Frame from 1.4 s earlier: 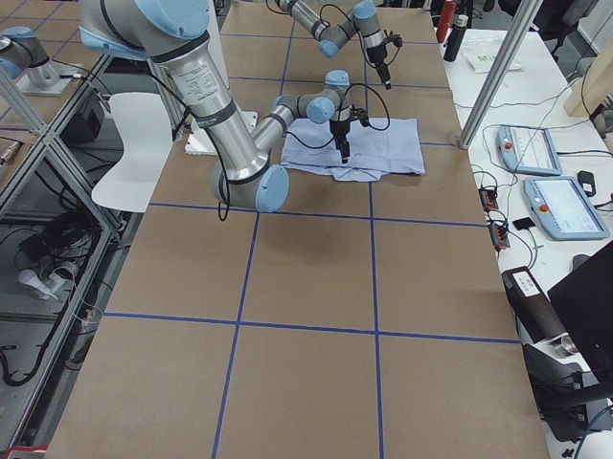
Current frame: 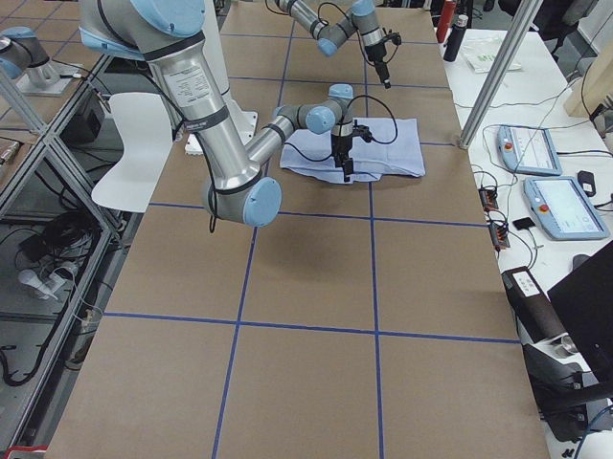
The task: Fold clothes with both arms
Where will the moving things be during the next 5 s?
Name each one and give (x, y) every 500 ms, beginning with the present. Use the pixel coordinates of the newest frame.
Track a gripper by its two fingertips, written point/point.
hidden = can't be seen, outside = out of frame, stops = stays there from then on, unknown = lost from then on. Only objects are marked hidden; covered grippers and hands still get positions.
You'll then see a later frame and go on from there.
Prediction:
robot's left gripper: (384, 83)/(388, 88) (383, 84)/(387, 88) (360, 92)/(365, 95) (319, 102)/(324, 105) (301, 110)/(306, 116) (302, 113)/(305, 118) (305, 113)/(307, 118) (304, 110)/(307, 118) (295, 114)/(299, 122) (294, 116)/(296, 123) (298, 119)/(298, 119)
robot's right gripper: (338, 170)/(347, 182) (338, 177)/(347, 189) (332, 157)/(341, 172) (326, 144)/(333, 161) (323, 140)/(329, 158) (323, 140)/(329, 158) (323, 140)/(329, 158) stops

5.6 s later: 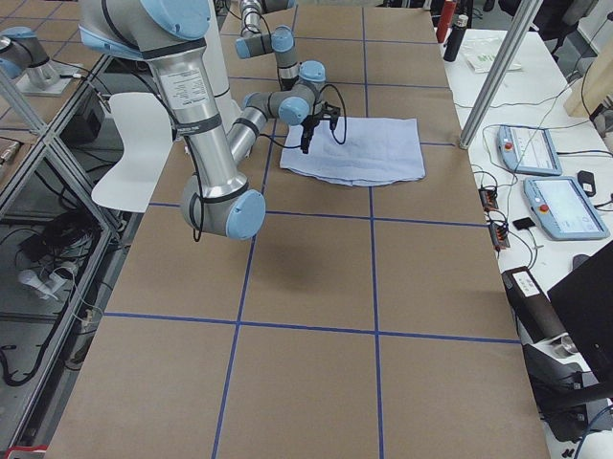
robot's right gripper: (311, 136)/(306, 153) (300, 138)/(292, 154) (299, 146)/(289, 160) (298, 151)/(288, 164) (292, 153)/(282, 166) (289, 155)/(280, 168) (289, 156)/(280, 168) (290, 157)/(283, 166) (290, 160)/(290, 160) (291, 157)/(291, 157) (285, 150)/(285, 150)

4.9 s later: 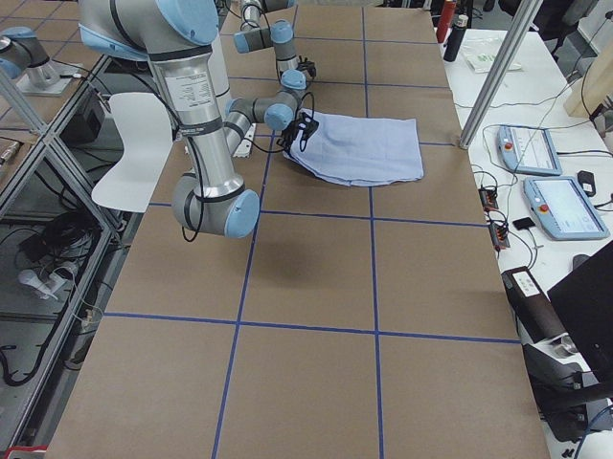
light blue shirt: (354, 149) (335, 147) (328, 145) (322, 144) (320, 143) (326, 144) (331, 145) (336, 145) (340, 144) stops
robot's left gripper: (298, 114)/(298, 114) (281, 103)/(281, 103) (265, 88)/(265, 89) (271, 82)/(272, 82) (303, 84)/(303, 84) (327, 98)/(327, 98) (350, 105)/(350, 105) (360, 109)/(360, 109) (367, 113)/(368, 113) (376, 115)/(377, 115) (383, 99)/(392, 104)
robot's right gripper: (288, 151)/(287, 152) (270, 142)/(269, 142) (252, 126)/(251, 127) (275, 119)/(274, 120) (305, 122)/(305, 123) (325, 131)/(325, 132) (342, 139)/(341, 140) (356, 145)/(356, 145) (363, 150)/(363, 150) (368, 149)/(363, 154) (376, 136)/(364, 151)

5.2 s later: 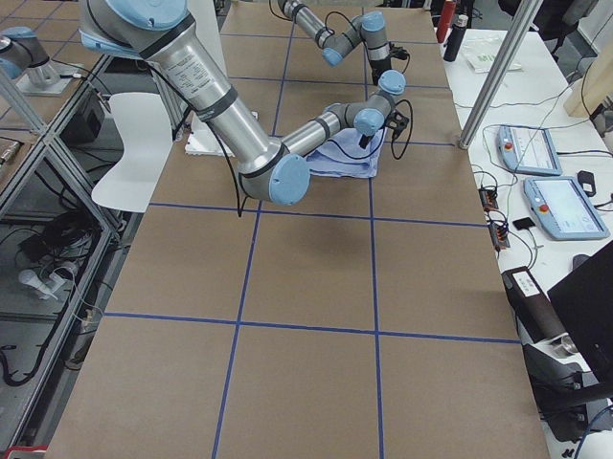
robot's left gripper: (383, 96)/(394, 101) (384, 90)/(394, 95) (385, 86)/(395, 92) (384, 83)/(394, 89) (380, 71)/(386, 77) (370, 46)/(372, 54) (369, 19)/(368, 28) outside/(360, 3) outside outside outside
robot's right gripper: (374, 132)/(362, 147) (356, 134)/(346, 149) (367, 137)/(359, 151) (390, 138)/(383, 153) (404, 138)/(400, 154) (409, 157)/(411, 176) (408, 202)/(416, 224) (386, 255)/(397, 283) (360, 293)/(364, 327) (339, 310)/(340, 345) (336, 308)/(335, 344)

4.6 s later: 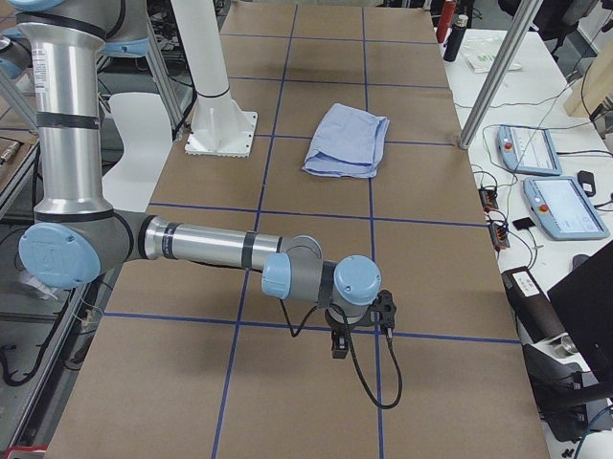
robot's right gripper: (336, 312)/(336, 347) (337, 306)/(336, 342) (337, 303)/(335, 338) (337, 303)/(335, 338) (334, 303)/(332, 339) (337, 286)/(332, 320) (338, 272)/(331, 304) stops

